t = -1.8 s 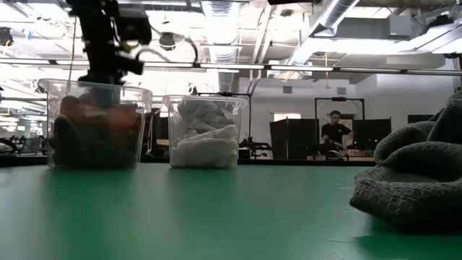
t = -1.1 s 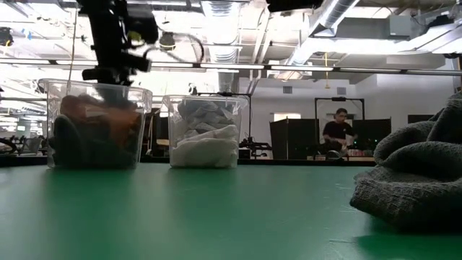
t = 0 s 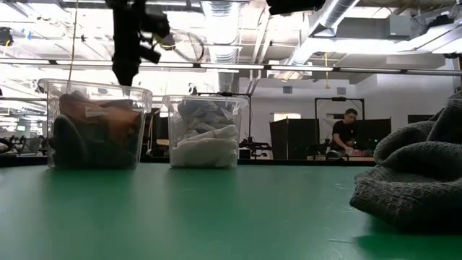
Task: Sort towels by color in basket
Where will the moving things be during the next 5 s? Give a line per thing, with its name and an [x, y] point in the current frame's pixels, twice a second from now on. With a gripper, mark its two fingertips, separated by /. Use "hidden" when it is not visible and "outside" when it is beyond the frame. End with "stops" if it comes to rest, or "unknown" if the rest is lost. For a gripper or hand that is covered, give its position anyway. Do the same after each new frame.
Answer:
clear bin of dark towels: [97, 124] [93, 123] [92, 123] [103, 126] [114, 130] [122, 131] stops
orange towel: [102, 118] [99, 117] [98, 117] [107, 119] [116, 121] [122, 123] stops
dark grey waffle towel: [417, 170] [417, 170] [417, 170] [417, 170] [417, 170] [417, 170] [417, 170] [417, 170] [417, 170] [417, 170] [396, 157]
robot's left gripper: [128, 90]/[127, 95] [123, 115]/[121, 117] [121, 117]/[120, 118] [136, 117]/[135, 117] [146, 112]/[145, 113] [151, 108]/[150, 111] [150, 108]/[148, 114] [146, 110]/[143, 116] [162, 80]/[161, 86] [178, 36]/[170, 26] [155, 22]/[131, 8]
robot's right gripper: [268, 2]/[270, 11] [270, 4]/[271, 13] [270, 4]/[271, 12] [270, 4]/[271, 12] [270, 4]/[271, 12] [270, 4]/[271, 12] [270, 4]/[271, 12] [270, 4]/[271, 12] [274, 12]/[274, 19] [330, 42]/[320, 53] [445, 71]/[415, 91]

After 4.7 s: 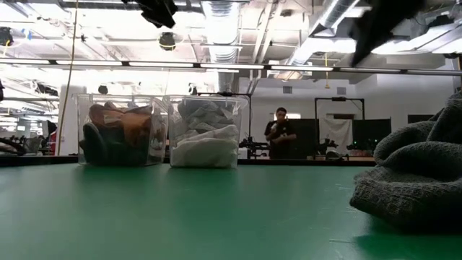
dark grey waffle towel: [417, 170] [382, 148] [346, 125] [297, 93] [247, 75] [232, 73] [229, 62] [228, 49] [205, 58] [182, 67] [159, 76]
robot's left gripper: [169, 23]/[152, 7] [150, 20]/[126, 4] [161, 31]/[144, 23] outside outside outside outside [239, 9]/outside [235, 14]/[235, 14] [192, 32]/[193, 32] [163, 63]/[163, 63]
robot's right gripper: [369, 49]/[356, 66] outside/[429, 122] [408, 158]/[407, 157] [293, 32]/[294, 32] [249, 13]/[249, 13] [234, 1]/[234, 1] outside outside outside outside outside

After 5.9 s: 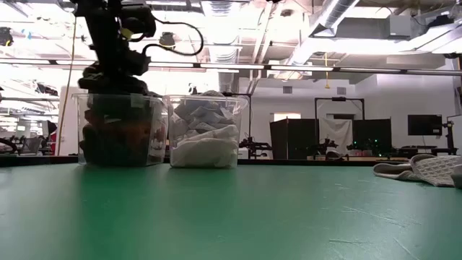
dark grey waffle towel: [120, 95] [123, 107] [125, 115] [126, 114] [124, 104] [123, 97] stops
robot's left gripper: [126, 101]/[125, 102] [135, 125]/[135, 126] [123, 151]/[122, 152] [128, 147]/[124, 150] [130, 112]/[126, 116] [133, 107]/[130, 109] [140, 93]/[138, 95] [138, 89]/[138, 90] [155, 82]/[154, 82] [161, 90]/[159, 87] [161, 99]/[159, 98]

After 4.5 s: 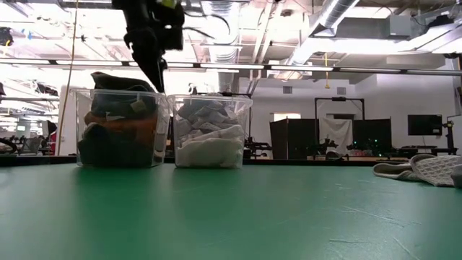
dark grey waffle towel: [123, 97] [123, 97] [122, 97] [121, 99] [120, 101] [120, 102] [120, 104] stops
robot's left gripper: [161, 90]/[159, 87] [161, 99]/[159, 98] [155, 93]/[155, 93] [143, 85]/[143, 85] [129, 119]/[129, 119] [143, 95]/[140, 94] [140, 90]/[139, 93] [135, 127]/[134, 130] [139, 76]/[138, 77] [109, 129]/[104, 130] [122, 113]/[116, 115]

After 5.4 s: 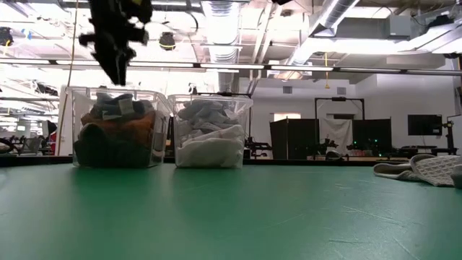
grey checked towel: [458, 177] [458, 177] [458, 177] [458, 177] [458, 177] [459, 179] [456, 173] [419, 129] [336, 103] [321, 104] [326, 97]
light grey waffle towel: [424, 170] [424, 170] [424, 170] [424, 170] [424, 170] [424, 170] [424, 171] [416, 171] [386, 170] [375, 169] [372, 168]
robot's left gripper: [122, 87]/[117, 86] [106, 88]/[97, 84] [101, 95]/[93, 97] [115, 84]/[109, 85] [159, 54]/[154, 49] [141, 54]/[134, 47] [131, 55]/[123, 48] [154, 47]/[149, 44] [211, 1]/outside [229, 3]/outside outside
robot's right gripper: [272, 1]/[278, 3] [270, 4]/[277, 6] [270, 4]/[277, 6] [270, 5]/[277, 7] [347, 56]/[341, 64] outside outside [399, 90]/[399, 90] outside outside outside

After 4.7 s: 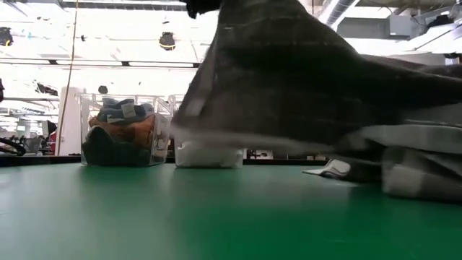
grey checked towel: [318, 101] [332, 94] [294, 96] [252, 94] [198, 74] [143, 54] [114, 47] [144, 58] [156, 66] [149, 82] [147, 88]
light grey waffle towel: [372, 168] [372, 168] [381, 165] [388, 162] stops
robot's left gripper: [236, 1]/outside outside outside outside outside outside outside outside outside [134, 65]/[134, 66] [123, 104]/[123, 105]
robot's right gripper: outside outside outside outside [277, 15]/[284, 20] [269, 37]/[277, 40] [264, 37]/[274, 40] [265, 46]/[274, 48] [265, 41]/[273, 43] stops

